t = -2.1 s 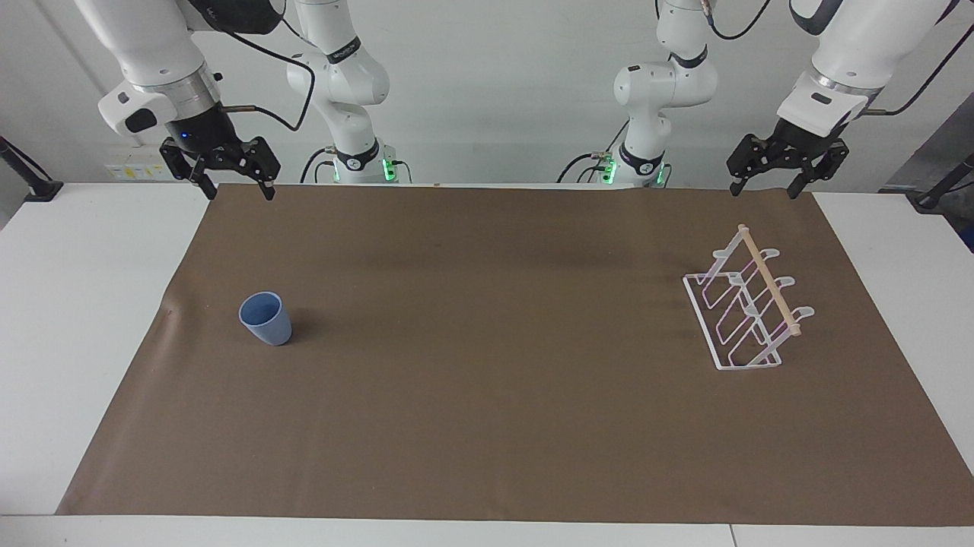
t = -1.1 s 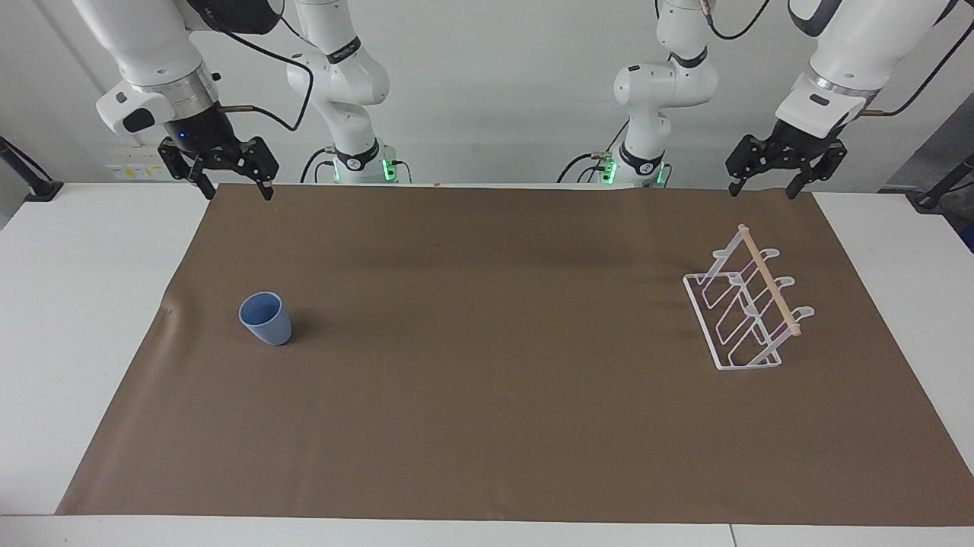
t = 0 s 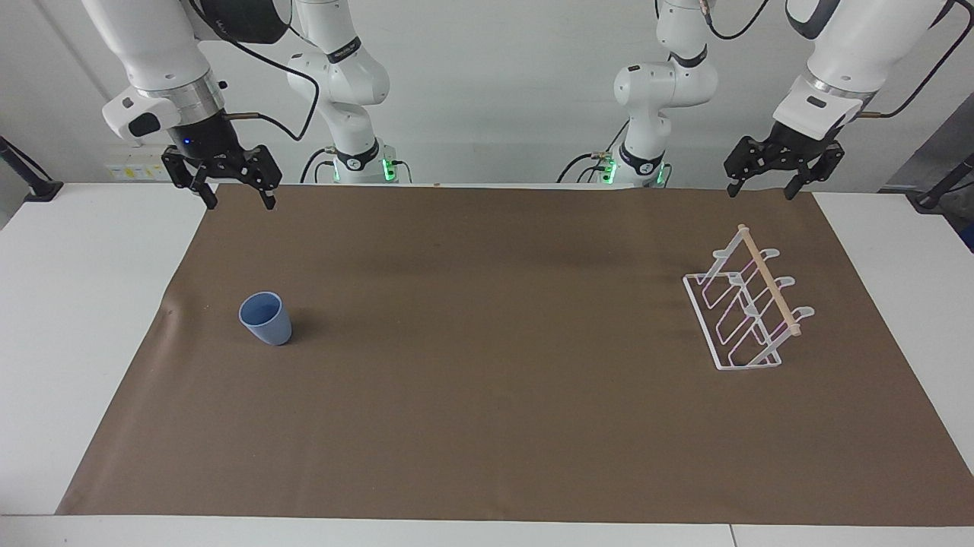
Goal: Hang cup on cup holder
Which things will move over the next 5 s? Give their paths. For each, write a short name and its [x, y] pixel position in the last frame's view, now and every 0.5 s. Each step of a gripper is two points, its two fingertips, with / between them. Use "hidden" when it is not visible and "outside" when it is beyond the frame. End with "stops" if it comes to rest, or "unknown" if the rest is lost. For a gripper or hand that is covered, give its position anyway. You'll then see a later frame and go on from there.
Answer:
blue cup: [265, 318] [265, 318] [265, 318] [265, 318] [265, 318] [265, 318] [266, 318] [268, 319] [265, 317] [249, 297] [231, 249]
robot's right gripper: [215, 206]/[270, 206] [242, 244]/[294, 244] [261, 275]/[310, 274] [267, 308]/[312, 308] [275, 315]/[319, 314] [266, 316]/[304, 313] [276, 318]/[303, 315] [289, 318]/[293, 317] [287, 318]/[290, 318] [270, 301]/[273, 300] [254, 237]/[257, 237]

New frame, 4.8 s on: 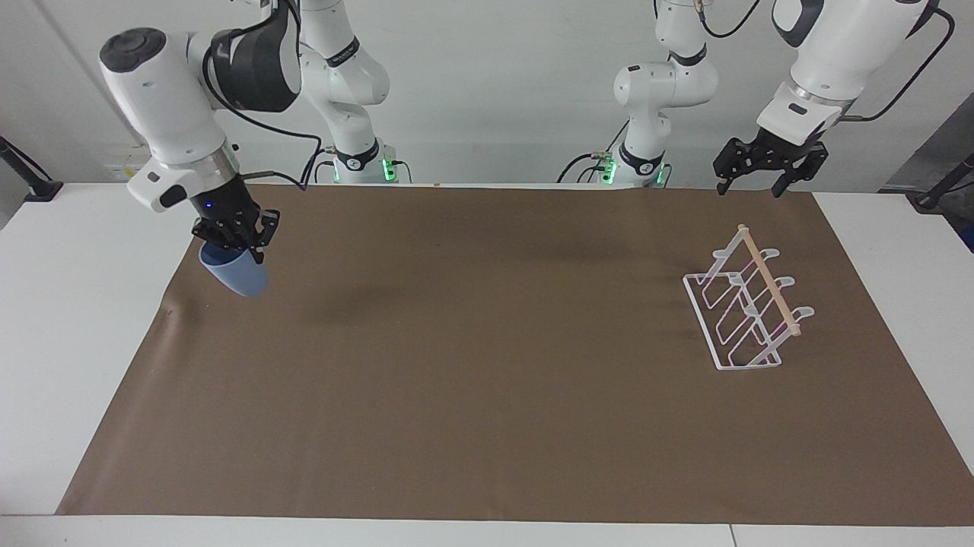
blue cup: [234, 267] [227, 220] [233, 218] [316, 213] [403, 203] [487, 179] [534, 157] [558, 151] stops
robot's left gripper: [724, 191]/[775, 192] [706, 179]/[749, 174] [689, 176]/[716, 164] [674, 182]/[685, 162] [670, 194]/[664, 167] [642, 205]/[634, 176] [615, 200]/[612, 171] [594, 188]/[593, 157] [583, 171]/[585, 141] [574, 174]/[576, 145] [573, 175]/[574, 152]
robot's right gripper: [257, 261]/[260, 261] [250, 212]/[253, 212] [253, 212]/[257, 212] [323, 207]/[326, 206] [414, 189]/[417, 187] [508, 163]/[511, 161] [549, 140]/[552, 137] [575, 130]/[578, 128] stops

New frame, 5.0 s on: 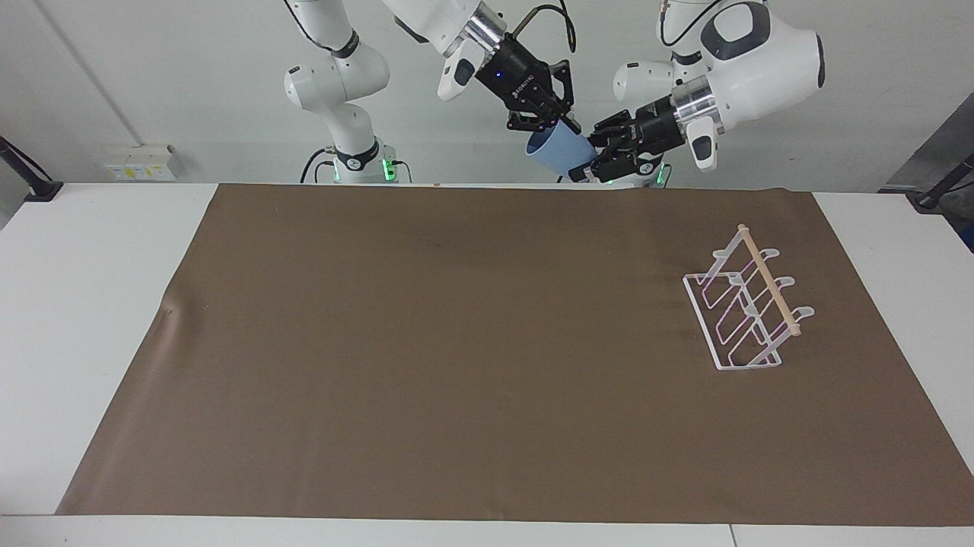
blue cup: [563, 150] [563, 150] [569, 151] [596, 174] [640, 204] [689, 228] [730, 250] [758, 280] [771, 293] [769, 296] [763, 296]
robot's left gripper: [573, 175]/[574, 152] [573, 175]/[574, 153] [576, 177]/[577, 155] [605, 197]/[606, 175] [652, 225]/[656, 204] [707, 241]/[716, 218] [744, 265]/[756, 239] [772, 293]/[785, 265] [788, 305]/[799, 278] [786, 307]/[798, 280] [777, 309]/[789, 281]
robot's right gripper: [577, 134]/[580, 132] [577, 134]/[581, 131] [558, 144]/[592, 114] [551, 146]/[592, 109] [510, 176]/[553, 138] [451, 194]/[496, 165] [388, 200]/[437, 180] [325, 188]/[379, 175] [256, 186]/[311, 180] [248, 196]/[302, 193] [252, 193]/[305, 190]

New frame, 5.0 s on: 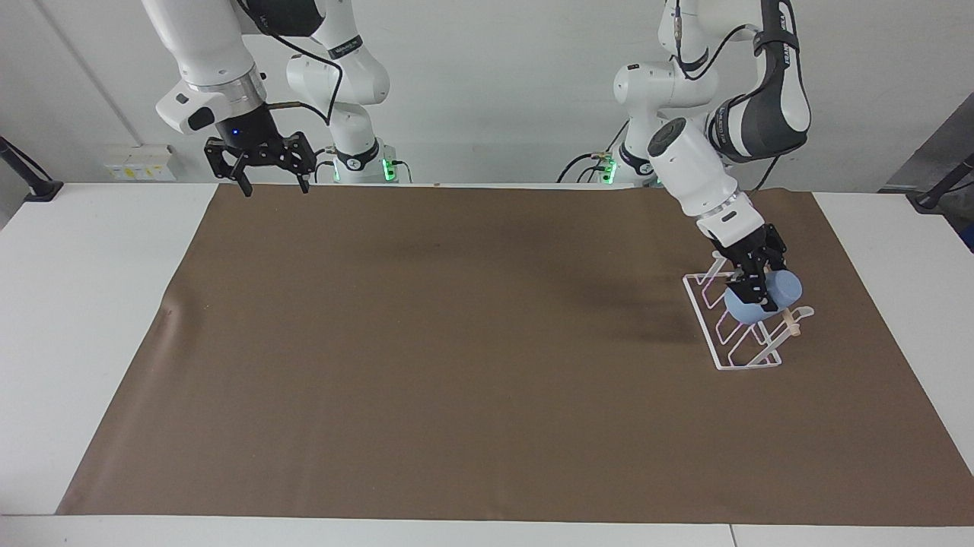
blue cup: [762, 296] [751, 309] [736, 328] stops
robot's left gripper: [776, 309]/[789, 281] [771, 310]/[787, 280] [769, 313]/[788, 278] [746, 315]/[758, 283] [723, 298]/[741, 270] [698, 261]/[735, 242] [710, 239]/[758, 231] [736, 208]/[788, 204] [747, 206]/[799, 203] [740, 197]/[791, 198] [744, 192]/[795, 194]

